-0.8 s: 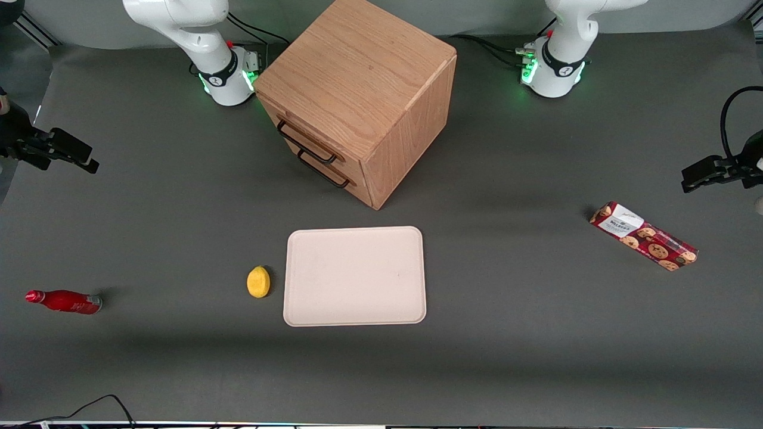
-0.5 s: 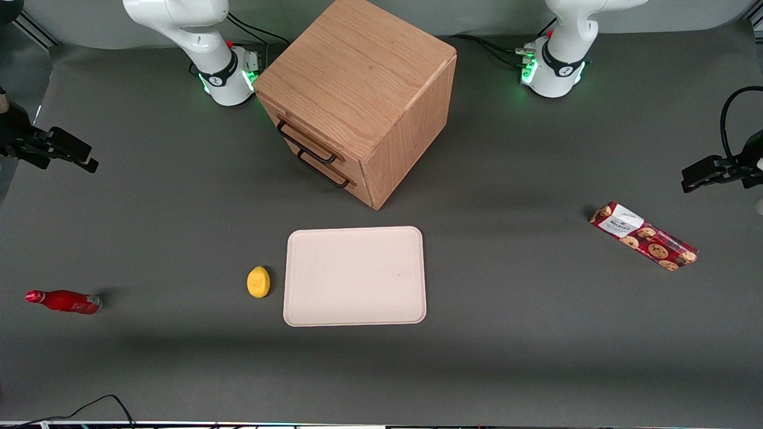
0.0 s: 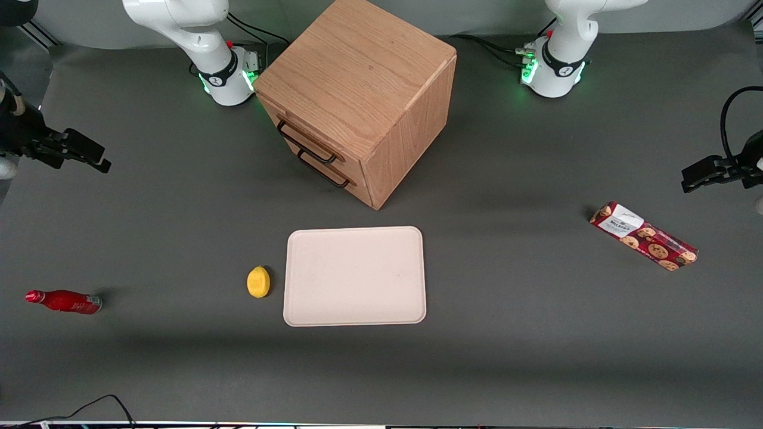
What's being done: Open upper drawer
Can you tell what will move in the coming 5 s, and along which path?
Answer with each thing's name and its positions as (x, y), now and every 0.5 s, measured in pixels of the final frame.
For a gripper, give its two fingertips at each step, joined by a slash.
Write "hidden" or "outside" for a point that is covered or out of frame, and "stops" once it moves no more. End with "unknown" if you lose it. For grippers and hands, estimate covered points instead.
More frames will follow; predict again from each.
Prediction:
wooden drawer with black handle: (349, 99) (349, 99) (349, 99) (349, 99) (349, 99) (349, 99) (349, 99) (349, 99) (349, 99) (348, 100) (339, 112)
gripper: (64, 166)/(108, 170) (106, 171)/(151, 161) (172, 177)/(209, 150) (235, 183)/(264, 153) (269, 181)/(294, 151) (278, 175)/(301, 145) (282, 174)/(304, 145) (289, 175)/(310, 147) (289, 176)/(310, 148) (290, 181)/(311, 152) (280, 190)/(303, 163)

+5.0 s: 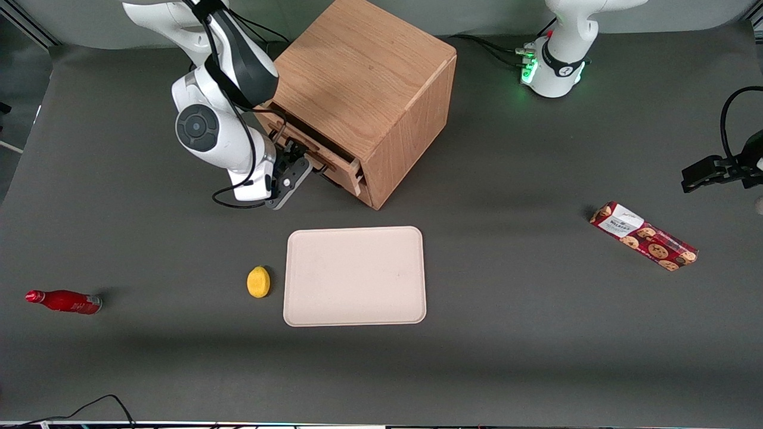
wooden drawer with black handle: (340, 111) (327, 125) (316, 137) (307, 148) (300, 158) (294, 165) (289, 170) stops
gripper: (281, 189)/(304, 162) (263, 204)/(288, 177) (248, 217)/(274, 191) (236, 228)/(263, 203) (225, 237)/(253, 212) (216, 245)/(245, 220) (209, 250)/(238, 225) (206, 252)/(235, 228) (202, 254)/(232, 229) (170, 244)/(206, 219) (94, 196)/(139, 188)

